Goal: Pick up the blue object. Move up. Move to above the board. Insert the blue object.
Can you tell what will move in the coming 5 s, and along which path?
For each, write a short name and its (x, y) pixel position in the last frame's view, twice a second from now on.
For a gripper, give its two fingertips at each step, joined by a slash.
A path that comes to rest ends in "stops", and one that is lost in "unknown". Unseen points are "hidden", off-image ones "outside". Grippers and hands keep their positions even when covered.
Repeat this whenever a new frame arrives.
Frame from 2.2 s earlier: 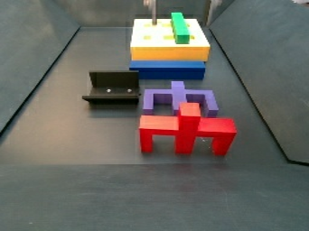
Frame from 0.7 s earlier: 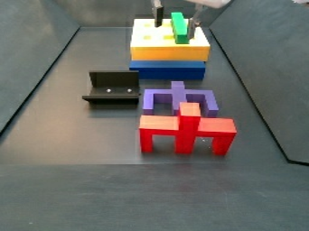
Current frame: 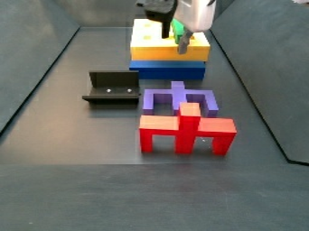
gripper: (164, 37)/(180, 52) (167, 43)/(177, 59) (169, 52)/(175, 69) (173, 56)/(175, 73) (175, 63)/(176, 74) (176, 64)/(177, 72) (178, 62)/(179, 70) (177, 63)/(178, 71) (178, 48)/(179, 55) outside outside

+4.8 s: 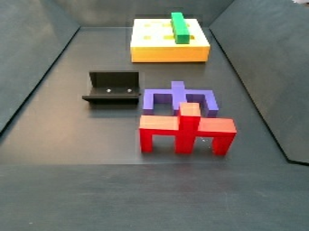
blue rectangular bar: hidden hidden hidden hidden hidden hidden hidden (158, 3) (156, 12) (159, 19) (157, 23)
gripper: outside outside outside outside outside outside outside outside (151, 7)/(162, 7) (151, 14)/(162, 14) (150, 18)/(161, 18)

